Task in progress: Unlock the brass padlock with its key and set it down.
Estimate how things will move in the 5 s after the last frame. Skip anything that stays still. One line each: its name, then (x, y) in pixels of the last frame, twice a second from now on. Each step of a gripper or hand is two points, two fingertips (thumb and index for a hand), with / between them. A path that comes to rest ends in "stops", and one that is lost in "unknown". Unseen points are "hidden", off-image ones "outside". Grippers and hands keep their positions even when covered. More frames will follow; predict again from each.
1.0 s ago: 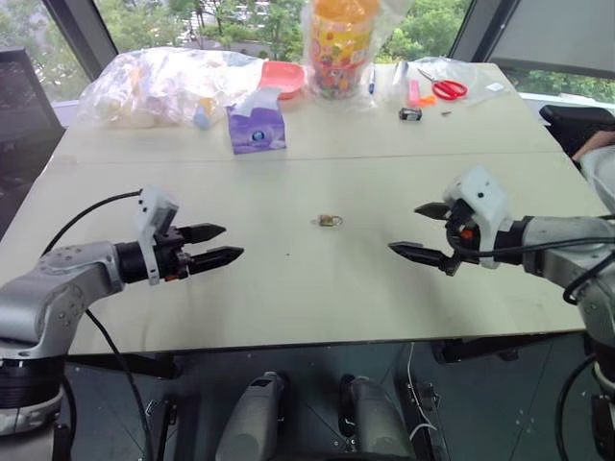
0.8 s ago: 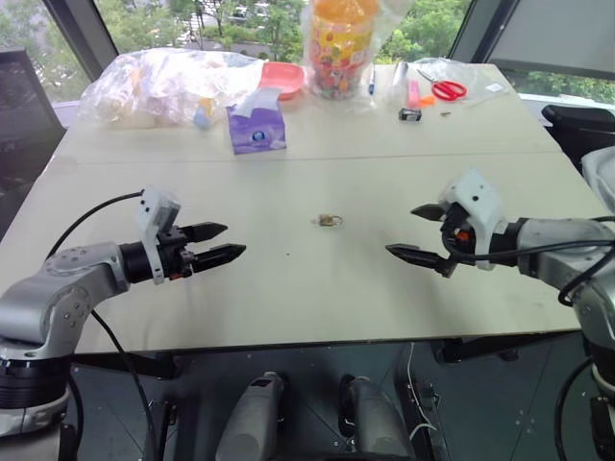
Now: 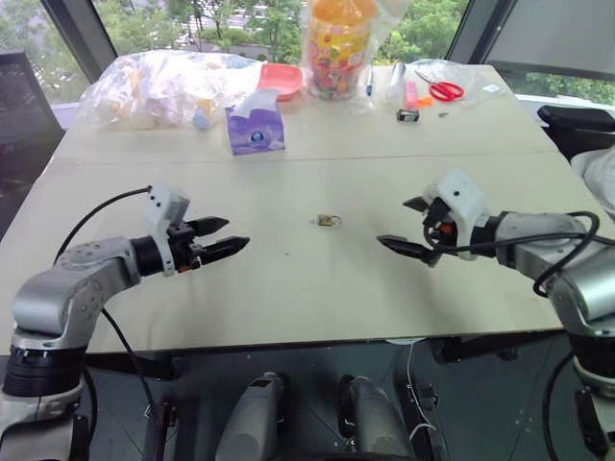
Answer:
brass padlock: (330, 221) (325, 221) (313, 222) (312, 187) (312, 166) (313, 167) (308, 165) (309, 170) (315, 179) (309, 179) (308, 177)
small silver key: (315, 221) (311, 221) (301, 222) (298, 187) (296, 165) (297, 165) (292, 163) (294, 168) (300, 177) (293, 178) (292, 174)
left gripper: (230, 221)/(250, 239) (237, 223)/(255, 247) (239, 226)/(256, 251) (248, 191)/(264, 209) (282, 165)/(288, 171) (291, 164)/(294, 168) (290, 165)/(295, 170) (293, 166)/(295, 169) (300, 176)/(303, 181) (293, 182)/(301, 198) (299, 168)/(308, 182)
right gripper: (402, 204)/(376, 237) (347, 203)/(330, 234) (315, 213)/(307, 230) (311, 179)/(309, 195) (310, 157)/(308, 175) (311, 156)/(308, 175) (307, 155)/(304, 174) (307, 161)/(304, 179) (312, 169)/(309, 186) (307, 170)/(305, 186) (306, 168)/(304, 185)
human hand: outside outside outside (512, 106)/(505, 98) (533, 131)/(522, 124) (539, 138)/(528, 131) (545, 134)/(536, 126) (544, 133)/(534, 125) (546, 125)/(533, 120) (537, 125)/(528, 121) (524, 120)/(515, 115)

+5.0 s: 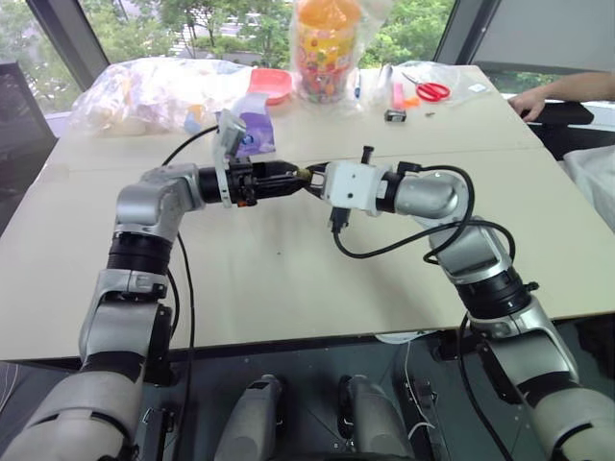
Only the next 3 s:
brass padlock: (308, 177) (309, 174) (307, 173) (304, 173) (300, 177) (324, 188) (338, 224)
small silver key: (292, 174) (293, 172) (289, 171) (285, 170) (283, 172) (309, 185) (326, 221)
left gripper: (299, 168)/(308, 182) (304, 172)/(309, 179) (302, 171)/(307, 178) (300, 170)/(306, 177) (297, 172)/(303, 180) (321, 184)/(327, 190) (337, 218)/(341, 222)
right gripper: (306, 168)/(304, 185) (307, 165)/(305, 183) (327, 143)/(309, 174) (348, 120)/(314, 164) (339, 132)/(309, 178) (381, 190)/(357, 232) (389, 236)/(369, 278)
human hand: (524, 120)/(515, 115) (527, 114)/(518, 114) (562, 104)/(553, 104) (598, 93)/(589, 93) (588, 108)/(576, 107) (542, 133)/(531, 122) (546, 137)/(536, 129)

